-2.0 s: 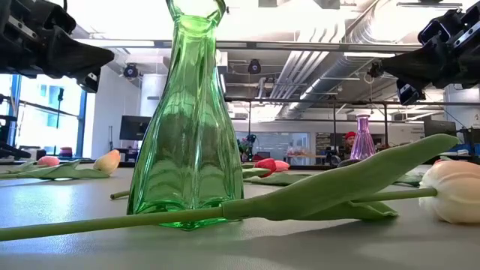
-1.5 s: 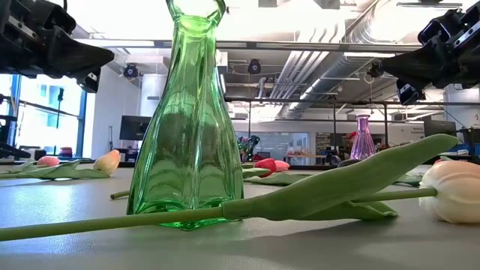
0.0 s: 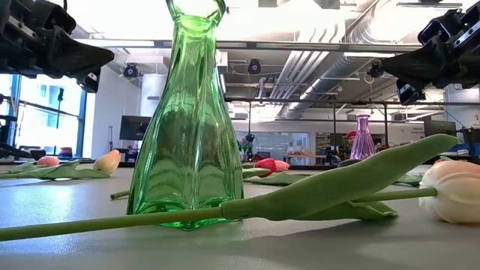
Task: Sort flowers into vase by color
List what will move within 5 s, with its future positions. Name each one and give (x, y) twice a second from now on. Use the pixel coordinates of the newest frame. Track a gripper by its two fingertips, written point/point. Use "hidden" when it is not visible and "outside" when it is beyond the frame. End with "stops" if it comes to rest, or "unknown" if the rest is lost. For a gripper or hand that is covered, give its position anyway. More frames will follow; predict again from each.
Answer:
robot's left gripper: (114, 58)/(114, 58) (114, 58)/(114, 58) (121, 26)/(121, 26) (118, 6)/(118, 6) (138, 45)/(138, 43) (180, 51)/(183, 42) (193, 78)/(197, 69) (191, 104)/(196, 96) (190, 103)/(196, 95) (189, 99)/(195, 91) (202, 109)/(208, 101)
robot's right gripper: (381, 66)/(381, 66) (380, 66)/(380, 66) (372, 46)/(372, 46) (382, 65)/(382, 65) (369, 70)/(369, 70) (339, 54)/(339, 54) (396, 132)/(396, 132) (411, 174)/(411, 174) (397, 172)/(397, 172) (389, 168)/(389, 168) (406, 171)/(406, 171)

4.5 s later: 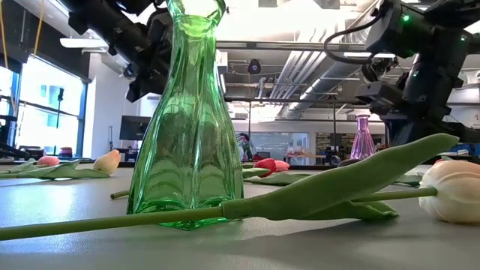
dark purple tulip: (409, 178) (409, 178) (411, 177) (399, 160) (386, 142) (368, 113) (334, 50) (345, 32) (359, 18) (359, 22) (349, 36)
red tulip: (455, 170) (455, 170) (455, 170) (452, 168) (449, 167) (444, 168) (431, 175) stops
robot's left gripper: (189, 99)/(195, 91) (202, 109)/(208, 101) (215, 116)/(220, 108) (215, 119)/(221, 111) (222, 110)/(227, 101) (221, 43)/(224, 34) (207, 19)/(209, 10) (207, 12)/(209, 2) (205, 9)/outside (205, 9)/outside (203, 17)/(205, 7)
robot's right gripper: (389, 168)/(389, 168) (406, 171)/(406, 171) (389, 167)/(415, 178) (387, 173)/(400, 177) (386, 180)/(387, 180) (329, 95)/(329, 96) (326, 23)/(326, 23) (351, 6)/(351, 6) outside (351, 12)/(351, 12) (344, 11)/(344, 11)

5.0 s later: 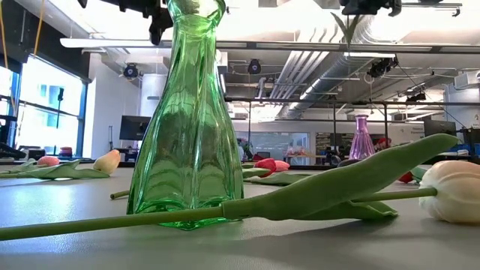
dark purple tulip: (349, 36) (350, 43) (351, 51) (352, 59) (353, 69) (357, 70) (359, 77) (361, 90) (361, 99) (360, 101) (360, 91)
robot's left gripper: (203, 17)/(205, 7) (203, 19)/(205, 9) (198, 10)/(199, 0) outside outside outside stops
robot's right gripper: (344, 11)/(344, 11) (344, 14)/(344, 14) (344, 20)/(344, 20) (343, 34)/(343, 34) (347, 48)/(347, 48) (343, 40)/(343, 40) (344, 57)/(344, 57) (356, 64)/(356, 64) (351, 84)/(351, 84) (351, 88)/(352, 88) (348, 65)/(354, 68)

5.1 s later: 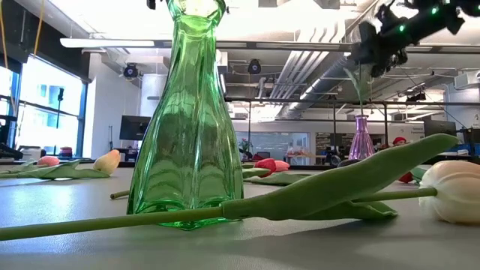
dark purple tulip: (360, 89) (347, 94) (347, 94) (347, 94) (347, 94) (347, 94) (347, 94) (347, 94) hidden (347, 94) (347, 94)
dark purple tulip: (296, 175) (296, 175) (296, 175) (296, 175) (296, 175) (296, 175) (296, 175) (296, 175) (296, 175) (315, 178) (311, 177)
red tulip: (210, 177) (210, 177) (210, 177) (210, 177) (210, 177) (210, 177) (210, 177) (210, 177) (210, 177) (225, 177) (228, 177)
robot's right gripper: (348, 57)/(354, 61) (357, 2)/(363, 6) (352, 3)/(357, 9) (326, 11)/(328, 22) (282, 27)/(289, 39) (263, 58)/(275, 72) (254, 103)/(268, 117) (267, 118)/(283, 129) (297, 168)/(319, 177) (331, 180)/(355, 185) (325, 172)/(345, 175)

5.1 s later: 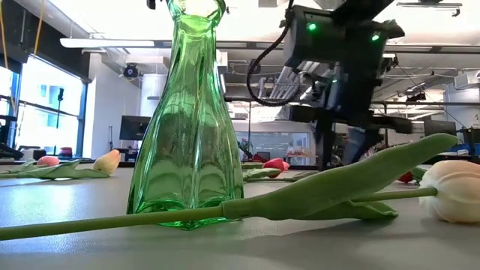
dark purple tulip: (309, 176) (308, 176) (307, 176) (307, 176) (304, 176) (295, 174) (276, 161) (260, 129) (266, 88) (277, 45) (320, 16)
red tulip: (228, 177) (228, 177) (228, 177) (228, 177) (228, 177) (227, 177) (212, 176) (193, 175) (197, 177) stops
robot's right gripper: (318, 170)/(336, 173) (273, 136)/(290, 142) (261, 156)/(276, 165) (270, 167)/(285, 175) (271, 178)/(283, 184) (279, 184)/(282, 185) (255, 167)/(255, 167) (261, 142)/(261, 142) (268, 91)/(268, 91) (283, 50)/(283, 50) (320, 15)/(320, 15)

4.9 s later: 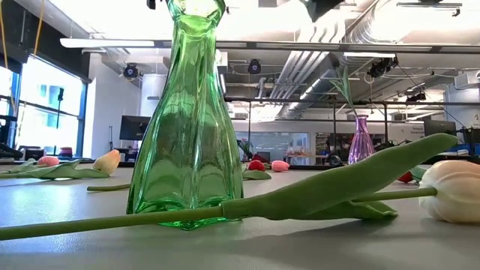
dark purple tulip: (311, 15) (357, 18) (390, 25) (401, 17) (393, 6) (377, 5) (348, 13) (355, 32) (358, 47) (355, 58) (358, 60)
robot's right gripper: (315, 21)/(315, 21) (357, 21)/(357, 21) (390, 29)/(390, 29) (402, 16)/(402, 16) outside outside (335, 5)/(335, 5) (354, 35)/(354, 35) (356, 48)/(356, 48) (352, 58)/(352, 58) (351, 58)/(357, 61)

